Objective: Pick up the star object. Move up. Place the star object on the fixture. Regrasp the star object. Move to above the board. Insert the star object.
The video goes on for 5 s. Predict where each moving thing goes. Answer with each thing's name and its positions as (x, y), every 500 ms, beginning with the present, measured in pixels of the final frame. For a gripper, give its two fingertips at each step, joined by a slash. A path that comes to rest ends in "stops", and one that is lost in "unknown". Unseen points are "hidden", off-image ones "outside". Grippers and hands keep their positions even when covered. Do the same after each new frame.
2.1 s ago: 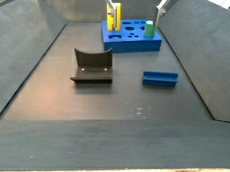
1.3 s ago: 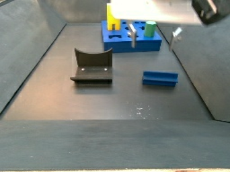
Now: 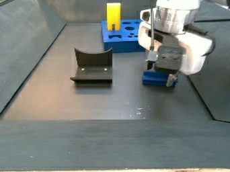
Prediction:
gripper: (150, 71)/(167, 85) (151, 75)/(168, 90) (154, 74)/(170, 90) (155, 74)/(171, 89) (145, 70)/(159, 85) (141, 65)/(152, 81) (140, 68)/(151, 85) (150, 74)/(156, 91) (152, 78)/(155, 89) (151, 79)/(154, 86) (151, 78)/(153, 86)

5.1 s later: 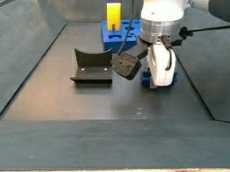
blue star peg: (159, 78) (162, 69) (165, 57) (169, 43) (172, 28) (162, 24) (142, 26) (123, 27) (112, 20) (103, 15) (97, 16)
gripper: (150, 77)/(152, 85) (152, 68)/(155, 76) (154, 57)/(157, 64) (158, 43)/(161, 51) (162, 26)/(166, 33) (146, 28)/(154, 34) (129, 31)/(140, 35) (115, 33)/(128, 36) (101, 23)/(116, 26) (95, 21)/(110, 22) (89, 22)/(104, 22)

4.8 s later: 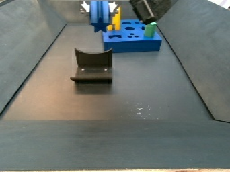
blue star peg: (100, 16) (92, 17) (93, 37) (93, 54) (92, 60) stops
gripper: (91, 22)/(106, 22) (85, 22)/(100, 22) (87, 43)/(101, 42) (87, 62)/(99, 61) (79, 67)/(105, 66) (75, 51)/(103, 51) (72, 35)/(103, 35) (74, 7)/(104, 5) stops

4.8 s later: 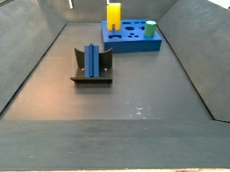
blue star peg: (92, 61) (92, 61) (92, 61) (92, 61) (92, 61) (91, 59) (89, 48) (87, 37) (83, 24) (77, 9) (73, 0)
gripper: (75, 8)/(106, 5) (75, 6)/(107, 4) (75, 4)/(107, 3) (77, 14)/(108, 12) (80, 36)/(109, 33) (82, 53)/(108, 51) (89, 58)/(101, 57) (83, 39)/(96, 38) (76, 16)/(90, 16) outside outside

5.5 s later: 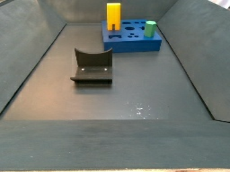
blue star peg: hidden hidden hidden hidden hidden hidden (143, 6) (147, 13) (148, 15) stops
gripper: outside outside outside outside outside outside (140, 0)/(149, 1) (144, 9)/(152, 11) (146, 10)/(153, 12) (145, 10)/(153, 12) (142, 11)/(150, 13)

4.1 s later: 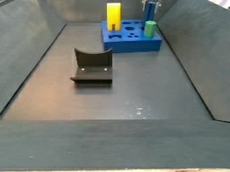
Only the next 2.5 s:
blue star peg: (148, 15) (148, 15) (147, 16) (147, 16) (148, 22) (147, 26)
gripper: (146, 10)/(153, 12) (144, 11)/(152, 13) (142, 11)/(150, 13) (144, 13)/(153, 14) (144, 19)/(153, 20) (144, 23)/(152, 24)

